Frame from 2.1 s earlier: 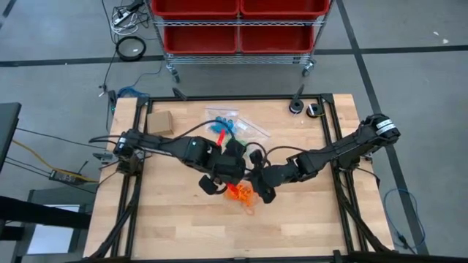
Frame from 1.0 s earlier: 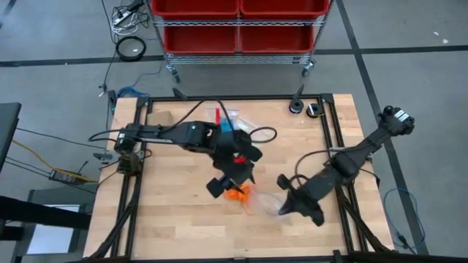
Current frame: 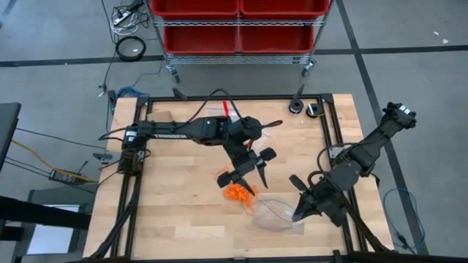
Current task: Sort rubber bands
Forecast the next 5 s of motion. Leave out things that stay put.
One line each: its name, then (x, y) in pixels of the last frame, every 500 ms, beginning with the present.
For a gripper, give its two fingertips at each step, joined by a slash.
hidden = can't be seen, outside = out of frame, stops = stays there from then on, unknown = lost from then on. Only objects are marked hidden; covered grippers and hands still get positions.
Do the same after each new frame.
clear zip bag: (278, 216) (278, 216) (278, 216) (277, 216) (271, 216) (269, 216) (269, 216) (269, 218) (271, 220) stops
robot's left gripper: (266, 188)/(254, 195) (268, 191)/(256, 197) (265, 196)/(252, 202) (262, 200)/(249, 205) (263, 195)/(250, 200) (259, 197)/(247, 201) (255, 199)/(243, 202) (251, 200)/(243, 202) (252, 199)/(242, 202) (249, 201)/(244, 202) (248, 203)/(241, 205)
robot's right gripper: (295, 221)/(295, 221) (294, 220)/(294, 220) (293, 219)/(293, 219) (291, 218)/(291, 218) (282, 220)/(282, 220) (282, 218)/(282, 218) stops

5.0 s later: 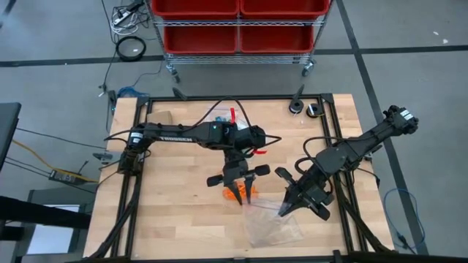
clear zip bag: (272, 222) (271, 222) (273, 218) (269, 205) (259, 184) (243, 174) (226, 167) (215, 175) stops
robot's left gripper: (248, 203)/(241, 205) (247, 206)/(240, 207) (249, 206)/(249, 206) (252, 195)/(251, 195) (247, 177)/(247, 177) (227, 178)/(227, 178) (208, 176)/(208, 176) (201, 185)/(201, 185) (204, 190)/(204, 190) (202, 184)/(202, 184) (201, 186)/(201, 186)
robot's right gripper: (281, 216)/(281, 216) (280, 214)/(280, 214) (278, 213)/(278, 213) (274, 206)/(268, 197) (272, 194)/(268, 179) (285, 184)/(285, 172) (266, 183)/(266, 173) (248, 192)/(247, 184) (244, 190)/(244, 186) (239, 184)/(239, 184) (230, 172)/(230, 172)

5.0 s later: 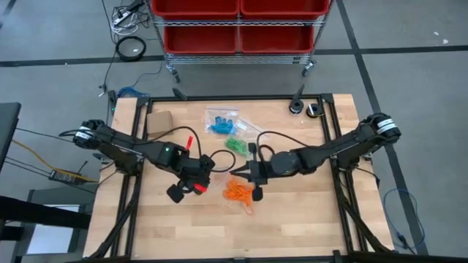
clear zip bag: (218, 178) (217, 177) (217, 177) (217, 177) (217, 177) (220, 178) (226, 180) (229, 182) (231, 183) (233, 190) (233, 191)
orange rubber band: (252, 189) (253, 189) (255, 188) (261, 196) (292, 242) (290, 245) stops
robot's left gripper: (201, 186)/(201, 186) (200, 183)/(200, 183) (200, 184)/(200, 184) (200, 184)/(200, 184) (200, 184)/(200, 184) (200, 185)/(200, 185) (208, 188)/(208, 188) (212, 187)/(212, 187) (215, 185)/(215, 185) (213, 188)/(213, 188) (211, 187)/(211, 187)
robot's right gripper: (230, 172)/(230, 172) (244, 184)/(244, 184) (259, 177)/(259, 177) (251, 189)/(251, 189) (261, 176)/(261, 176) (234, 183)/(234, 183) (227, 167)/(227, 167) (223, 171)/(223, 171) (233, 176)/(233, 176) (237, 187)/(236, 184) (237, 189)/(236, 181)

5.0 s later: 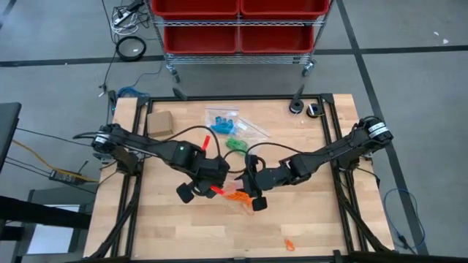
clear zip bag: (233, 191) (233, 191) (232, 191) (231, 188) (220, 179) (213, 178) (213, 178) (211, 179) (211, 179) (214, 180) (226, 182)
robot's left gripper: (211, 187)/(211, 187) (213, 186)/(213, 186) (215, 183)/(212, 186) (213, 178)/(213, 178) (198, 171)/(198, 171) (191, 171)/(191, 171) (191, 171)/(191, 171) (191, 176)/(191, 176) (193, 176)/(193, 176) (193, 180)/(193, 180) (196, 185)/(196, 186)
robot's right gripper: (237, 189)/(236, 181) (237, 187)/(237, 186) (237, 185)/(237, 185) (236, 185)/(236, 184) (247, 183)/(247, 171) (254, 185)/(255, 177) (243, 177)/(243, 169) (228, 171)/(228, 164) (227, 175)/(227, 175) (238, 168)/(238, 168) (231, 160)/(231, 160)

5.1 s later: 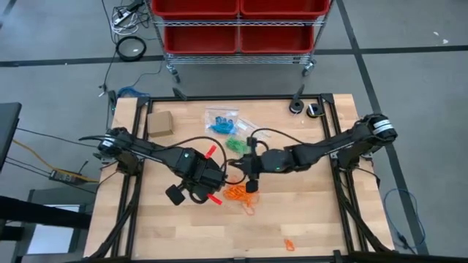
robot's left gripper: (196, 186)/(196, 186) (197, 186)/(197, 186) (199, 186)/(199, 186) (198, 185)/(198, 185) (198, 185)/(198, 185) (198, 185)/(198, 185) (198, 185)/(198, 185) (199, 185)/(199, 185) (199, 186)/(199, 186) (198, 181)/(198, 181) (202, 177)/(202, 177)
robot's right gripper: (229, 164)/(229, 164) (221, 175)/(221, 175) (222, 179)/(221, 172) (240, 188)/(239, 179) (255, 210)/(255, 203) (254, 204)/(254, 200) (253, 202)/(253, 202) (230, 179)/(230, 179) (215, 181)/(215, 181) (217, 182)/(217, 182) (220, 184)/(220, 183)

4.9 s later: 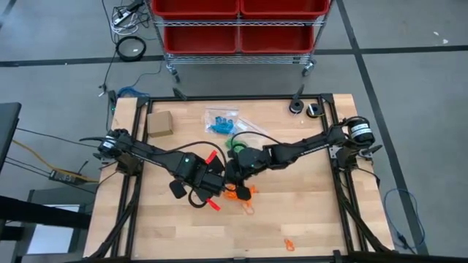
orange rubber band: (249, 210) (249, 210) (249, 210) (249, 210) (248, 210) hidden hidden hidden (230, 180) stops
robot's right gripper: (220, 183)/(220, 183) (224, 187)/(223, 178) (249, 199)/(249, 190) (250, 214)/(250, 207) (252, 209)/(252, 209) (246, 189)/(246, 189) (229, 169)/(229, 169) (222, 176)/(221, 176) (240, 182)/(240, 172) (249, 186)/(249, 179) (249, 186)/(249, 180)

